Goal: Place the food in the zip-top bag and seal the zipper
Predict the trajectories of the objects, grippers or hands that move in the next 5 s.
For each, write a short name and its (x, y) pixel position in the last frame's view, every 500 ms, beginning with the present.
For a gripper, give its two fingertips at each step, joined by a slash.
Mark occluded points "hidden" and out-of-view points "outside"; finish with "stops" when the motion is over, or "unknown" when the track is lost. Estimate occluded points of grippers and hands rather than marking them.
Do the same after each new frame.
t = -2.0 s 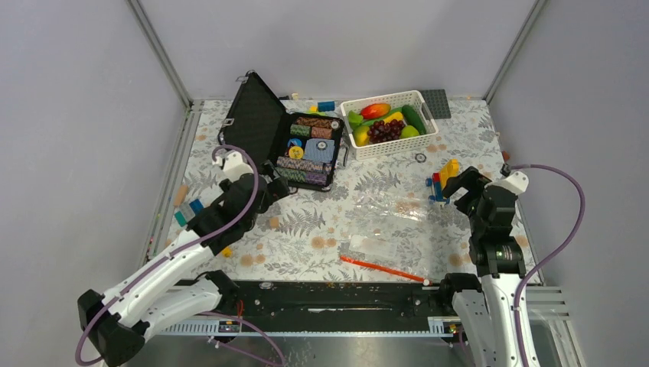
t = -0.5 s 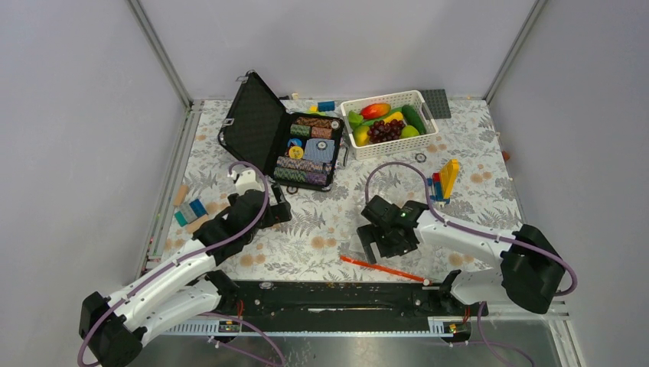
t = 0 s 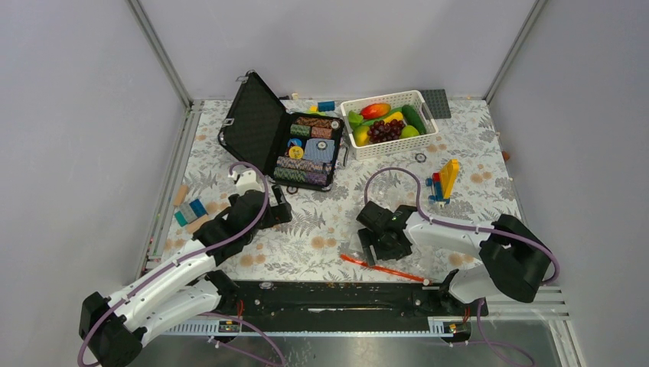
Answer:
clear zip-top bag with orange zipper: (391, 237) (374, 230) (343, 222) (330, 207) (324, 206) (320, 204) (312, 200) (309, 196) (306, 199) (303, 203) (312, 207)
left gripper: (288, 211)/(278, 188) (289, 213)/(277, 190) (292, 219)/(275, 198) (302, 234)/(274, 214) (312, 230)/(284, 213) (312, 225)/(304, 220) (307, 216)/(302, 211) (308, 210)/(304, 205) (299, 211)/(296, 205) (290, 211)/(286, 206) (287, 217)/(286, 205)
right gripper: (369, 264)/(388, 259) (368, 256)/(374, 255) (343, 244)/(349, 244) (331, 229)/(336, 232) (325, 226)/(330, 229) (322, 225)/(328, 229) (317, 224)/(331, 237) (314, 215)/(326, 235) (315, 212)/(324, 227) (317, 210)/(323, 220) (335, 209)/(340, 216)

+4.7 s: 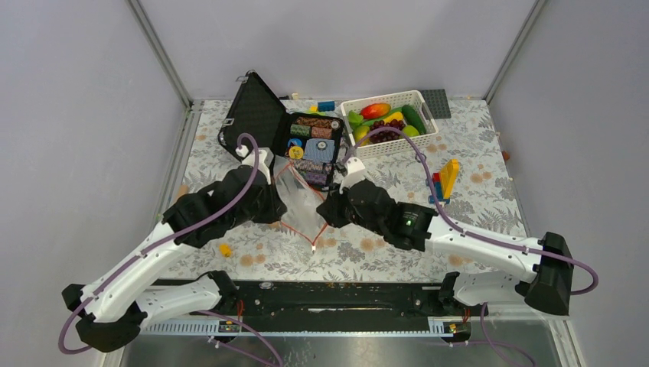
clear zip-top bag with orange zipper: (301, 205) (321, 210) (330, 214) (324, 214) (320, 211) (318, 205) stops
bunch of purple grapes: (385, 131) (385, 131) (385, 131) (385, 131) (385, 131) (385, 131) (386, 133) (389, 138) (393, 144) (396, 144) (384, 152)
yellow lemon: (362, 136) (362, 136) (362, 136) (362, 136) (362, 136) (362, 136) (363, 137) (367, 142) (371, 150) (375, 158) hidden
green star fruit: (355, 120) (355, 120) (355, 120) (355, 120) (355, 120) (355, 120) (356, 121) (359, 126) (360, 134) (362, 142) (362, 143)
red-orange mango: (375, 111) (375, 111) (375, 111) (375, 111) (375, 111) (375, 111) (376, 112) (377, 116) (377, 123) (378, 130) (378, 130)
white plastic basket: (388, 124) (388, 124) (388, 124) (388, 124) (388, 124) (388, 124) (390, 125) (393, 128) (395, 134) (396, 140) (396, 141)
left gripper: (285, 212)/(282, 206) (289, 221)/(290, 204) (319, 217)/(319, 181) (322, 219)/(321, 200) (322, 217)/(321, 210) (317, 210)/(316, 204) (311, 208)/(310, 202) (310, 208)/(309, 202) (310, 208)/(309, 202) (312, 208)/(311, 202) (316, 207)/(315, 201)
right gripper: (317, 209)/(322, 216) (352, 210)/(357, 217) (362, 222)/(366, 230) (350, 220)/(359, 231) (352, 200)/(367, 211) (367, 151)/(389, 157) (367, 122)/(386, 128) (375, 133)/(389, 136) (386, 139)/(394, 140) (397, 131)/(403, 132) (385, 133)/(391, 136)

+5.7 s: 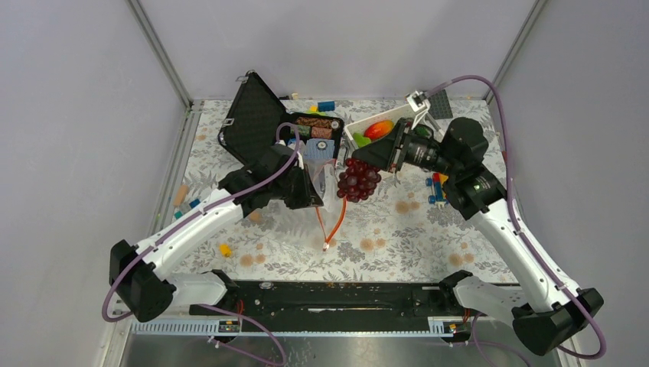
clear zip-top bag with orange zipper: (316, 208) (316, 211) (316, 215) (316, 219) (307, 222) stops
bunch of purple grapes: (358, 179) (345, 185) (337, 198) (334, 215) (294, 226) stops
yellow lemon: hidden hidden hidden hidden hidden (375, 158) (375, 158) (375, 158) (374, 157) (377, 158) (388, 148)
left gripper: (321, 205)/(319, 200) (321, 206)/(319, 201) (320, 207)/(318, 202) (319, 207)/(317, 202) (315, 209)/(313, 204) (308, 220)/(307, 215) stops
right gripper: (353, 154)/(358, 159) (339, 160)/(344, 165) (329, 171)/(336, 178) (322, 186)/(334, 197) (325, 180)/(342, 192) (362, 143)/(382, 145) (369, 145)/(389, 148) (367, 151)/(388, 154) (366, 152)/(386, 155) (369, 152)/(388, 156) (377, 142)/(397, 147)

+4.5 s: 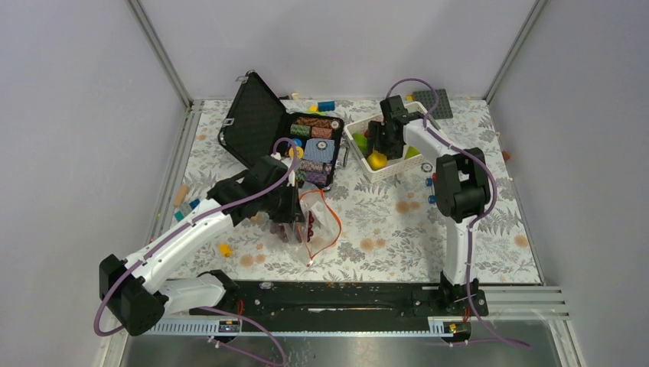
clear zip-top bag with orange zipper: (306, 226) (306, 226) (306, 226) (309, 221) (315, 212) (320, 209) (324, 210) stops
bunch of purple grapes: (292, 226) (292, 226) (292, 226) (297, 223) (306, 217) (314, 215) (320, 214) stops
yellow lemon: (377, 158) (389, 147) (349, 184) (332, 206) (339, 204) (343, 204) (345, 207) (342, 213) stops
right gripper: (369, 152)/(388, 156) (378, 141)/(397, 146) (341, 180)/(360, 186) (325, 202)/(342, 209) (330, 198)/(344, 208) (333, 201)/(348, 208) (333, 208)/(353, 209) (344, 189)/(365, 187) (362, 135)/(381, 139) (362, 137)/(382, 142) (360, 142)/(380, 147)

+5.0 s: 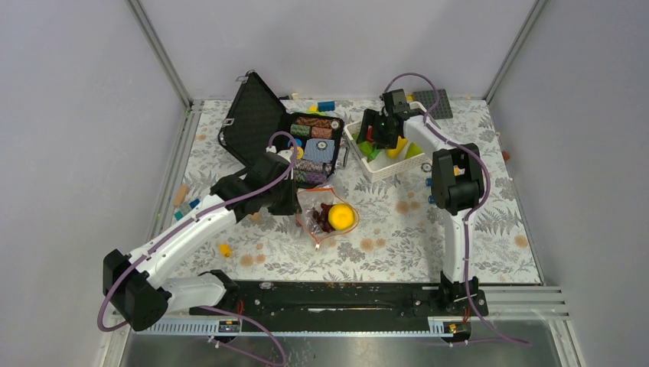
green star fruit: (366, 147) (364, 145) (365, 145) (365, 145) (365, 145) (373, 156) hidden hidden (329, 210) (322, 223) (320, 227)
right gripper: (360, 142)/(380, 147) (370, 144)/(388, 149) (365, 139)/(384, 142) (361, 138)/(380, 139) (359, 141)/(378, 143) (365, 152)/(383, 153) (375, 146)/(392, 148) (356, 174)/(374, 178) (328, 213)/(348, 220) (318, 215)/(336, 223) (334, 186)/(350, 195)

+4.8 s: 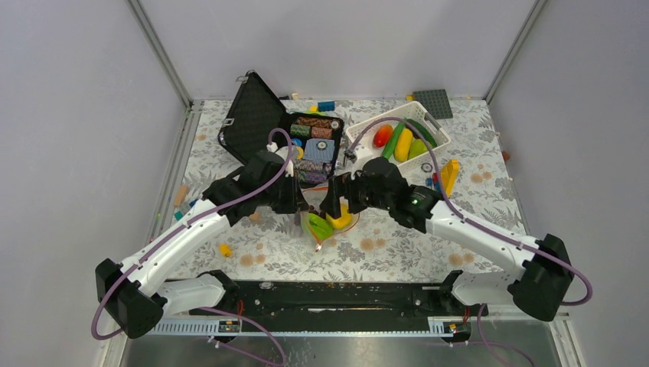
red-orange mango: (383, 136) (383, 136) (383, 136) (382, 134) (381, 132) (383, 133) (387, 127) (365, 157) (332, 205) (327, 206) (327, 208)
right gripper: (322, 208)/(339, 217) (352, 151)/(369, 161) (368, 125)/(387, 137) (372, 125)/(391, 140) (375, 123)/(391, 140) (378, 126)/(393, 141) (381, 124)/(398, 137) (358, 162)/(376, 176) (327, 211)/(347, 220) (321, 209)/(338, 217) (319, 201)/(337, 209)

